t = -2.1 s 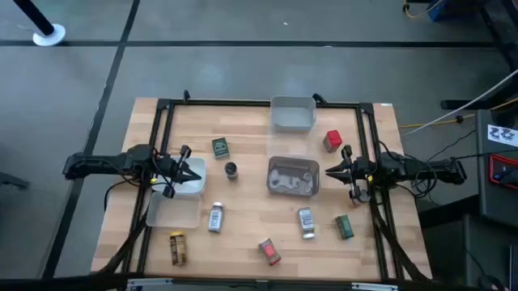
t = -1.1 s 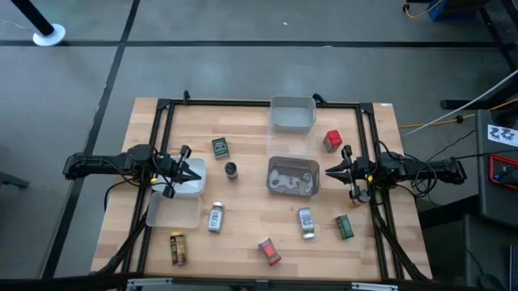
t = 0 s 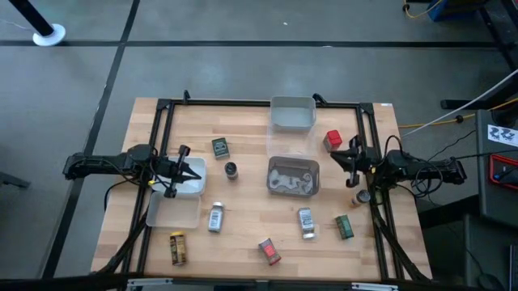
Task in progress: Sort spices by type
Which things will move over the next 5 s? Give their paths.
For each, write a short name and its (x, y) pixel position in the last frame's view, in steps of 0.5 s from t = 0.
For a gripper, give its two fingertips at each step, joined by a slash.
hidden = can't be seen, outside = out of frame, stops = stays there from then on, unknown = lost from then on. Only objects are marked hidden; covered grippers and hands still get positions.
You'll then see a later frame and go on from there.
robot's right gripper: (330, 154)/(330, 152) (341, 132)/(347, 125) (346, 124)/(354, 119) (342, 128)/(352, 124) (336, 133)/(346, 132) (328, 136)/(338, 134) (325, 132)/(335, 130) (322, 130)/(332, 126) (323, 128)/(333, 125) (324, 128)/(333, 125) (331, 131)/(342, 127)

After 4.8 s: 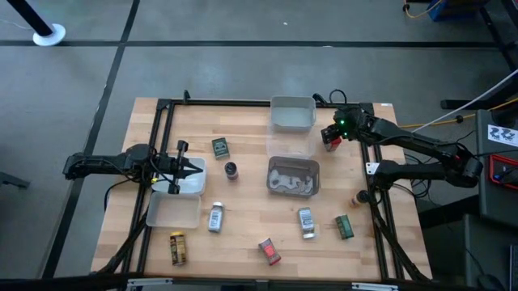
red-lidded spice tin: (333, 141) (333, 141) (333, 141) (333, 141) (333, 141) (331, 136) (330, 116) (316, 106) (302, 111) (298, 114) (298, 115)
robot's right gripper: (329, 128)/(339, 125) (327, 134)/(343, 128) (325, 140)/(342, 134) (325, 141)/(341, 135) (325, 140)/(340, 134) (326, 136)/(335, 132) (327, 119)/(337, 114) (313, 101)/(324, 97) (297, 110)/(306, 105) stops

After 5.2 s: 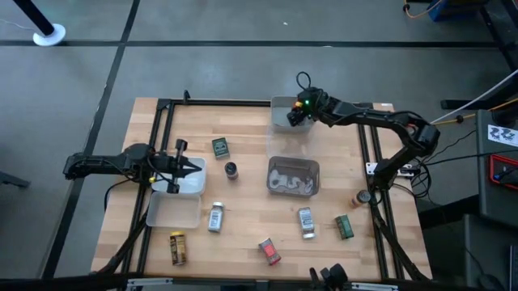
purple spice jar with black cap: (231, 171) (231, 171) (231, 171) (231, 171) (231, 171) (231, 171) (231, 171) (233, 170) (234, 169) (246, 158) (271, 134)
robot's left gripper: (202, 170)/(202, 170) (198, 158)/(198, 158) (201, 139)/(201, 148) (225, 130)/(229, 141) (231, 144)/(235, 156) (231, 156)/(232, 169) (232, 160)/(232, 172) (232, 162)/(233, 174) (232, 163)/(233, 172) (244, 151)/(244, 161) (270, 124)/(269, 134)
robot's right gripper: (294, 108)/(305, 102) (294, 102)/(305, 95) (294, 99)/(305, 92) (295, 101)/(305, 93) (296, 103)/(307, 94) (298, 104)/(308, 95) (299, 104)/(309, 95) (299, 105)/(308, 95) (307, 102)/(318, 92) (321, 107)/(332, 97) (319, 118)/(329, 109)

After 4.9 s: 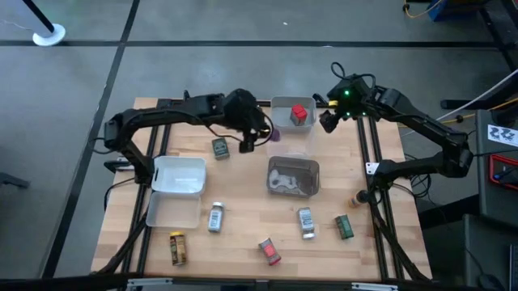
purple spice jar with black cap: (270, 133) (278, 141) (277, 145) stops
robot's left gripper: (267, 125)/(266, 136) (278, 135)/(277, 144) (275, 139)/(274, 148) (276, 142)/(275, 152) (279, 141)/(278, 152) (279, 137)/(277, 149) (266, 120)/(268, 132) (268, 139)/(270, 150) (270, 157)/(271, 169) (271, 169)/(270, 182) (270, 178)/(268, 191)
robot's right gripper: (320, 116)/(330, 107) (320, 122)/(329, 114) (320, 122)/(329, 113) (321, 124)/(329, 115) (321, 124)/(329, 115) (328, 134)/(335, 125) (338, 157)/(343, 146) (350, 176)/(356, 163) (352, 192)/(358, 178) (352, 202)/(359, 188) (361, 203)/(366, 189)

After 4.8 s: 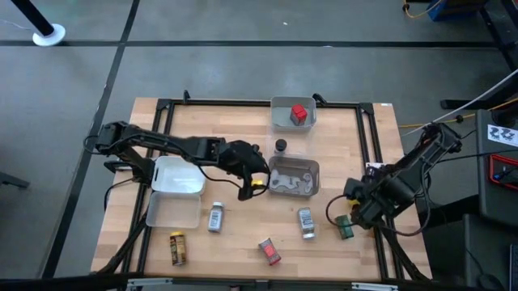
orange spice jar with black cap: hidden (360, 198) (360, 198) (360, 198) (360, 198) (360, 198) (359, 199) (359, 198) (353, 198) (329, 175) (306, 151)
robot's right gripper: (354, 205)/(360, 190) (363, 202)/(368, 188) (362, 202)/(367, 188) (362, 201)/(366, 187) (363, 202)/(368, 188) (362, 202)/(367, 188) (358, 203)/(364, 190) (358, 201)/(362, 191) (348, 200)/(353, 191) (331, 175)/(337, 166) (310, 153)/(315, 143)

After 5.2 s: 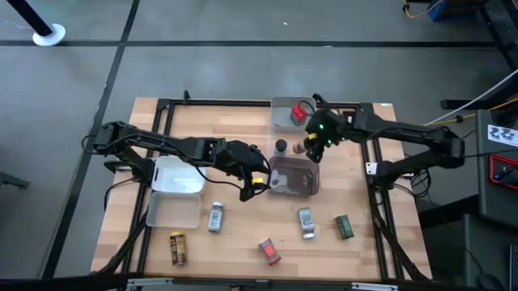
robot's left gripper: (271, 174)/(271, 187) (271, 174)/(270, 188) (271, 174)/(270, 188) (271, 173)/(271, 186) (269, 164)/(270, 177) (247, 171)/(247, 185) (228, 148)/(234, 160) (223, 147)/(225, 150) stops
robot's right gripper: (306, 147)/(311, 139) (304, 146)/(309, 137) (302, 150)/(308, 140) (303, 150)/(309, 138) (303, 145)/(309, 133) (304, 137)/(311, 124) (300, 151)/(305, 137) (302, 178)/(307, 163) (307, 196)/(314, 180) (307, 203)/(314, 187) (306, 202)/(313, 186)

